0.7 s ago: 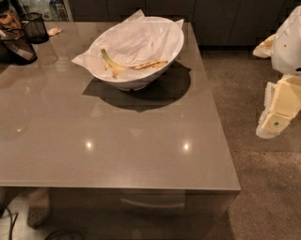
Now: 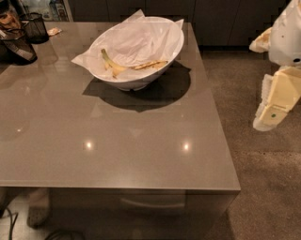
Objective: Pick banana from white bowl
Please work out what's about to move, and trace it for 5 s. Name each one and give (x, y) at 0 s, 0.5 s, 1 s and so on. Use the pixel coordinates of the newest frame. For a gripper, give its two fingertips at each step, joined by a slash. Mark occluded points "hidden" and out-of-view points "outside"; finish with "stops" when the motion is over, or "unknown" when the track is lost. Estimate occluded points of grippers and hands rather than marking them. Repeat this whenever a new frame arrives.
robot gripper: (261, 127)/(253, 47) (243, 107)/(229, 36) (228, 94)/(212, 26) (201, 73)/(187, 11) (179, 57)/(166, 1) (166, 51)/(155, 0) (151, 45)/(142, 0) (143, 45)/(136, 0) (139, 51)/(134, 10) (134, 55)/(129, 22) (130, 59)/(126, 30)

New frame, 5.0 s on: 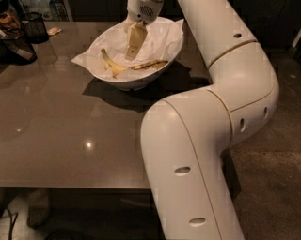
yellow banana: (133, 70) (133, 70) (133, 70) (133, 70) (133, 69) (132, 68) (132, 61) (131, 52) (131, 49) (132, 50) (135, 53)
robot gripper: (130, 59)/(126, 30) (134, 66)/(131, 40) (139, 73)/(136, 48) (142, 78)/(140, 55) (142, 78)/(141, 63) (142, 77)/(140, 65) (142, 69)/(139, 57) (142, 61)/(139, 49) (143, 60)/(139, 46) (145, 62)/(141, 48) (146, 66)/(143, 51)

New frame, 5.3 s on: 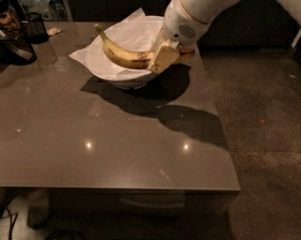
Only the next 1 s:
yellow banana: (142, 57) (151, 77) (159, 90)
robot gripper: (153, 72)/(150, 56) (160, 92)/(157, 75) (166, 106)/(163, 88)

